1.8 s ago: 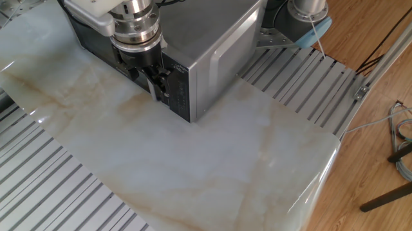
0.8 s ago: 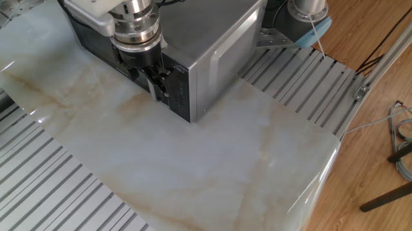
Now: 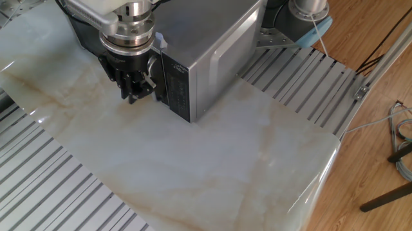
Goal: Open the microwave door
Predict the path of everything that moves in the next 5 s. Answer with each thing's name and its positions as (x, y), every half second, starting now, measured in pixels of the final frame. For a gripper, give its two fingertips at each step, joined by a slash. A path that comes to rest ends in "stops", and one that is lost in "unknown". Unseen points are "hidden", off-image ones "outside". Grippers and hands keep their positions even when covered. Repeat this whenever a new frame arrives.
gripper: (133, 99)/(127, 95) (129, 100)/(123, 96) (133, 98)/(128, 94) (141, 93)/(135, 89) (145, 97)/(137, 93) (149, 91)/(137, 85) (153, 87)/(139, 81) (146, 83)/(133, 77) (144, 83)/(132, 76) (144, 81)/(133, 72) (146, 78)/(135, 69)

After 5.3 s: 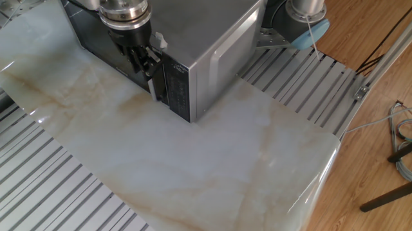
gripper: (149, 77)/(138, 69) (150, 78)/(139, 70) (152, 78)/(141, 71) (151, 77)/(141, 70) (151, 76)/(141, 70) (152, 76)/(142, 70) (152, 76)/(142, 70) (152, 76)/(142, 70) (151, 76)/(143, 70) (151, 76)/(143, 71) (148, 74)/(146, 73)

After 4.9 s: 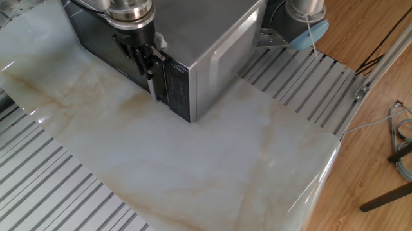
gripper: (150, 75)/(144, 71) (147, 74)/(147, 73) (147, 76)/(147, 76) (145, 82)/(144, 82) (140, 88)/(140, 88) (145, 88)/(129, 80) (149, 87)/(118, 74) (146, 83)/(115, 71) (135, 74)/(127, 71) (134, 64)/(134, 64) (136, 55)/(136, 55)

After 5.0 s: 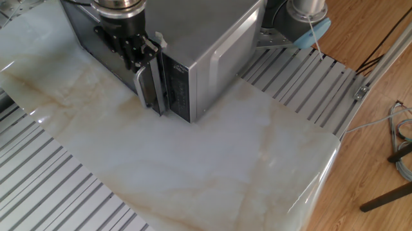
microwave door with silver handle: (114, 53) (116, 52) (116, 52) (110, 55) (110, 55) (110, 55) (103, 59) (100, 60) (98, 61) (95, 62) (91, 63)
gripper: (137, 54)/(136, 54) (138, 45)/(138, 45) (141, 40)/(140, 40) (140, 42)/(140, 42) (135, 49)/(134, 48) (135, 60)/(134, 60) (143, 66)/(143, 66) (132, 63)/(131, 63) (122, 66)/(121, 66) (114, 71)/(113, 71) (107, 78)/(106, 78)

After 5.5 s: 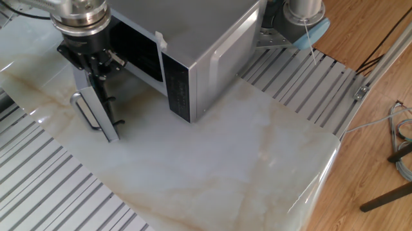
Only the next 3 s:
gripper: (102, 81)/(101, 81) (97, 81)/(96, 81) (98, 83)/(98, 83) (118, 88)/(117, 87) (128, 87)/(128, 86) (137, 73)/(137, 72) (145, 68)/(144, 68)

